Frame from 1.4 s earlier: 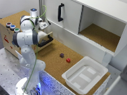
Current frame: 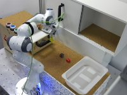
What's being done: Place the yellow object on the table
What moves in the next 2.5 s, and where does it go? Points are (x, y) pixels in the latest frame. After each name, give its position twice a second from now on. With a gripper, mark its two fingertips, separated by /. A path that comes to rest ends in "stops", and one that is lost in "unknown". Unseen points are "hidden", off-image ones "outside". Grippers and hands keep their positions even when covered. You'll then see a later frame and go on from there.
yellow block: (52, 39) (54, 45) (54, 49) (54, 51) (56, 52) (57, 53)
gripper: (54, 36)/(52, 35) (57, 42)/(55, 41) (57, 47)/(56, 46) (57, 49)/(56, 47) (59, 50)/(57, 49) (59, 50)/(58, 49)

